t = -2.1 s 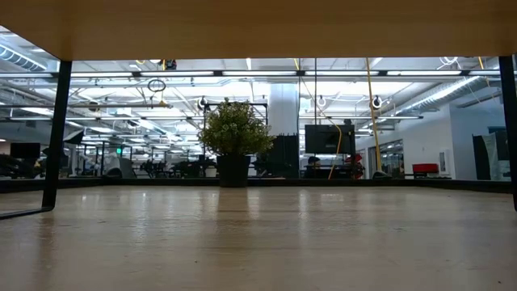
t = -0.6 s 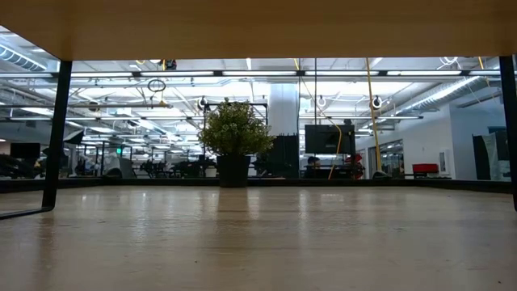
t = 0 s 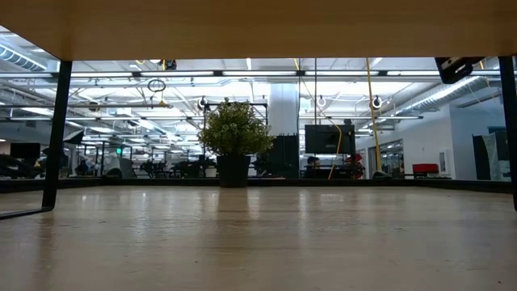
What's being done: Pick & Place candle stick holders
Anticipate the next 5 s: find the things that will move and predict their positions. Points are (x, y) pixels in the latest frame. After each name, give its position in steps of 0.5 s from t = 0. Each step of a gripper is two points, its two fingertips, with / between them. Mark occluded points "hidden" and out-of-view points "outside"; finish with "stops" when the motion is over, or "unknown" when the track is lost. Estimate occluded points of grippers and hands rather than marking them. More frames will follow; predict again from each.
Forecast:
right gripper: (420, 20)/(423, 15) (420, 23)/(423, 18) (420, 25)/(423, 20) (418, 33)/(421, 28) (410, 41)/(413, 36) (404, 54)/(406, 50) (399, 76)/(400, 72) (397, 92)/(397, 88) (402, 83)/(403, 79) (401, 78)/(402, 74) (398, 63)/(399, 59)

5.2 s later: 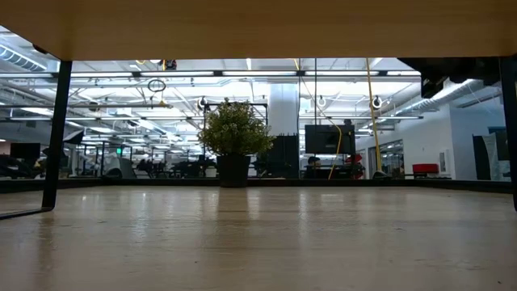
left gripper: outside outside outside outside (149, 62)/(147, 57) (146, 72)/(144, 67) (143, 82)/(141, 77) (132, 122)/(132, 118) (122, 141)/(124, 138) (119, 144)/(121, 140) (119, 149)/(122, 145)

